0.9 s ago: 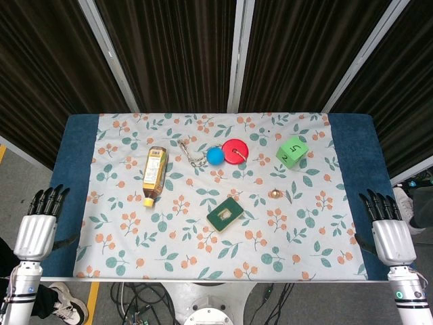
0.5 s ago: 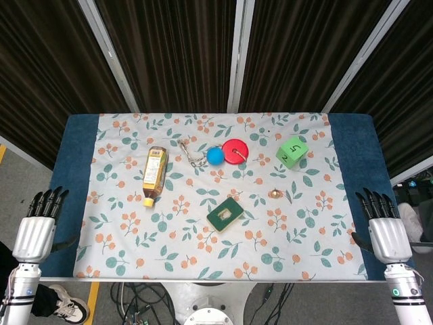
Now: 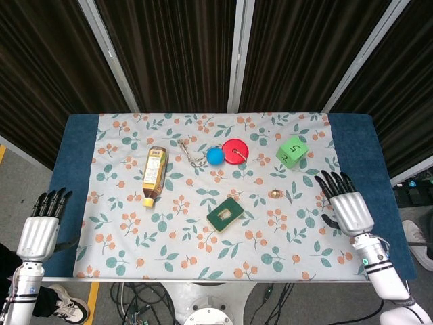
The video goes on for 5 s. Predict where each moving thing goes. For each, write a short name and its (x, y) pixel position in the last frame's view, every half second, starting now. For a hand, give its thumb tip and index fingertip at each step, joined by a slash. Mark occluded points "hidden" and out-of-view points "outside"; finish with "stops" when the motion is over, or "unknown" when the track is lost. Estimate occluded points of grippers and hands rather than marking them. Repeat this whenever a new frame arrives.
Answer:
small golden bell: (275, 194) (275, 194) (275, 194) (275, 194) (275, 194) (275, 194) (275, 194) (275, 194) (276, 194) (281, 187) (283, 190)
right robot hand: (323, 215)/(315, 176) (296, 204)/(282, 171) (288, 200)/(277, 178) (281, 198)/(273, 182) (281, 196)/(275, 186) (280, 195)/(275, 188) (279, 194)/(276, 190) (279, 193)/(277, 190) (279, 192)/(277, 189) (286, 188)/(283, 184) (290, 187)/(288, 183)

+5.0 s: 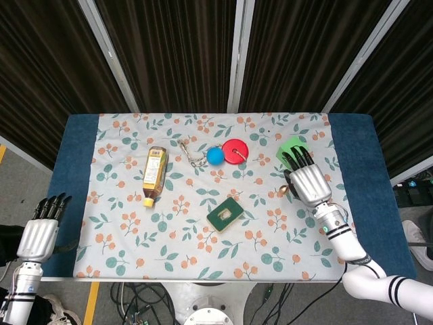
small golden bell: (283, 190) (282, 190) (286, 191) (286, 182) (293, 185) (294, 184) (296, 185) (292, 191) (299, 203) (295, 204) (293, 205)
right robot hand: (290, 187)/(288, 183) (289, 186)/(288, 183) (290, 187)/(290, 183) (289, 186)/(289, 183) (297, 184)/(296, 181) (296, 184)/(295, 180) (295, 185)/(295, 182) (299, 190)/(298, 187) (304, 202)/(301, 195) (303, 208)/(295, 183) (302, 211)/(291, 177)

